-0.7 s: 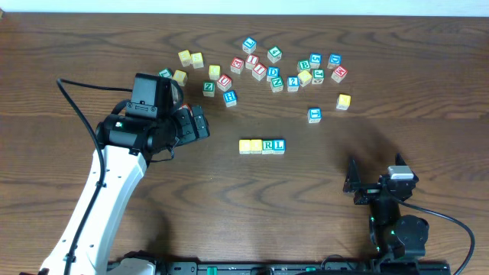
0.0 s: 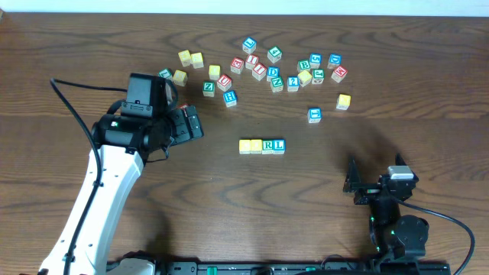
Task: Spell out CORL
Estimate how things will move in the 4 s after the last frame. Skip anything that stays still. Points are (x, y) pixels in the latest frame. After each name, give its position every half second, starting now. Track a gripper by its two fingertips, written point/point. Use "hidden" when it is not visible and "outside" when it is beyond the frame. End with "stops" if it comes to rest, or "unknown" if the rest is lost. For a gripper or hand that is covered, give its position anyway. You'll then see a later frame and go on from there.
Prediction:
robot's left gripper: (162, 135)/(198, 124) (149, 133)/(187, 131) (138, 150)/(176, 150) (123, 155)/(162, 150) (118, 161)/(155, 152) stops

